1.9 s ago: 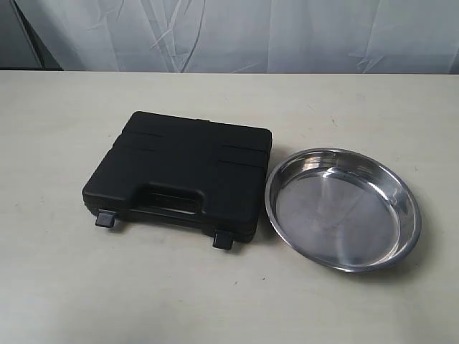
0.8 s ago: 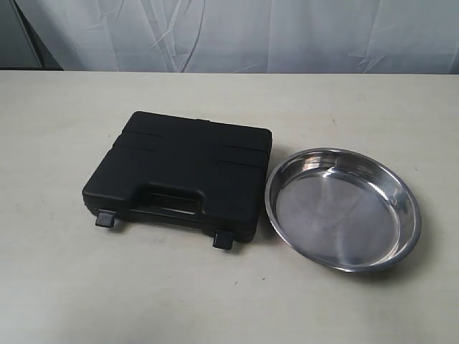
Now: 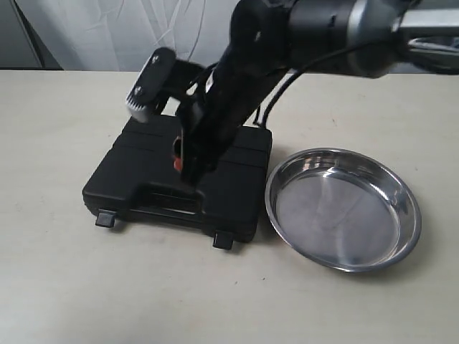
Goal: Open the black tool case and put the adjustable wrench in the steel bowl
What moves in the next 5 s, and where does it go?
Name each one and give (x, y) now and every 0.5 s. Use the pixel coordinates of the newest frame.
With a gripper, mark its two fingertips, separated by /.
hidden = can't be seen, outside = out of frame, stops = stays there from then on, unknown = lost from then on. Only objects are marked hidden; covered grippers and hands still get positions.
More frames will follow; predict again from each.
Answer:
robot's right gripper: (181, 171)/(192, 145) (163, 221)/(171, 194) (165, 228)/(173, 201) (164, 229)/(172, 204) (165, 227)/(169, 214) (166, 227)/(170, 216) (166, 227)/(170, 216) (166, 224)/(170, 212) (163, 228)/(167, 216) (164, 235)/(169, 221) (158, 233)/(166, 211)

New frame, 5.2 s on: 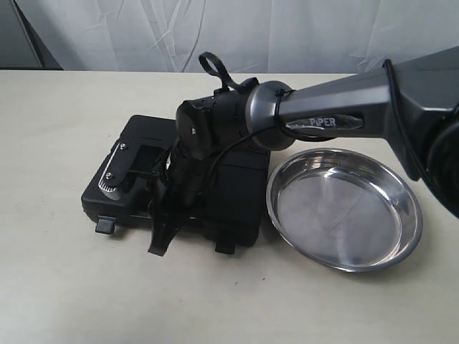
black tool case: (179, 181) (178, 180) (176, 177) (174, 172) (174, 159) (175, 144) (180, 130) (185, 126) (186, 148) stops
robot's right gripper: (159, 230)/(164, 215) (158, 227)/(162, 216) (149, 189)/(153, 177) (152, 142)/(154, 130) (153, 114)/(154, 103) (158, 75)/(159, 65) (178, 43)/(178, 35) (209, 23)/(209, 23) (240, 29)/(245, 23) (214, 144)/(214, 144) (130, 61)/(130, 61)

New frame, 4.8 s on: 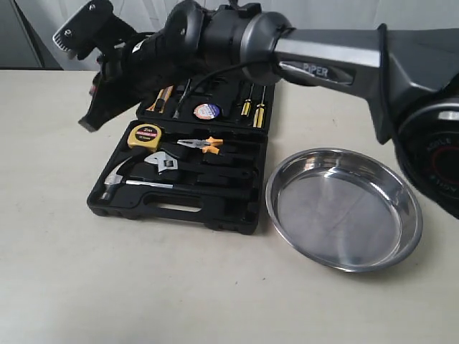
black-handled adjustable wrench: (196, 167) (196, 167) (196, 167) (196, 167) (196, 167) (196, 167) (196, 166) (192, 161) (188, 151) (219, 145) (260, 141)
robot's right gripper: (97, 99)/(98, 98) (191, 92)/(191, 91) (208, 172)/(208, 172) (183, 134)/(183, 134) (191, 166)/(197, 148) (188, 173)/(193, 155) (186, 182)/(191, 166) (186, 178)/(190, 166) (175, 160)/(179, 148) (168, 149)/(174, 137) (234, 141)/(243, 131)

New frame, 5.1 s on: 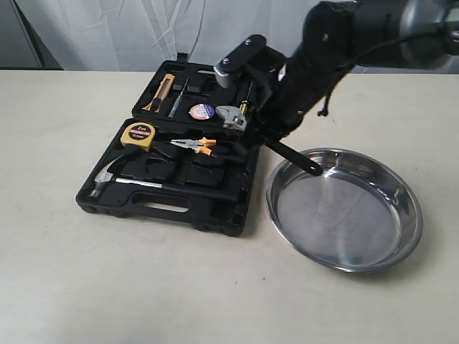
black-handled adjustable wrench: (268, 140) (305, 168) (337, 193) (341, 208) (338, 219) stops
robot's right gripper: (251, 143)/(260, 133) (318, 186)/(330, 177) (321, 190)/(333, 183) (323, 194)/(337, 186) (329, 182)/(332, 181) (370, 136)/(371, 136) (433, 76)/(433, 75) outside outside outside outside

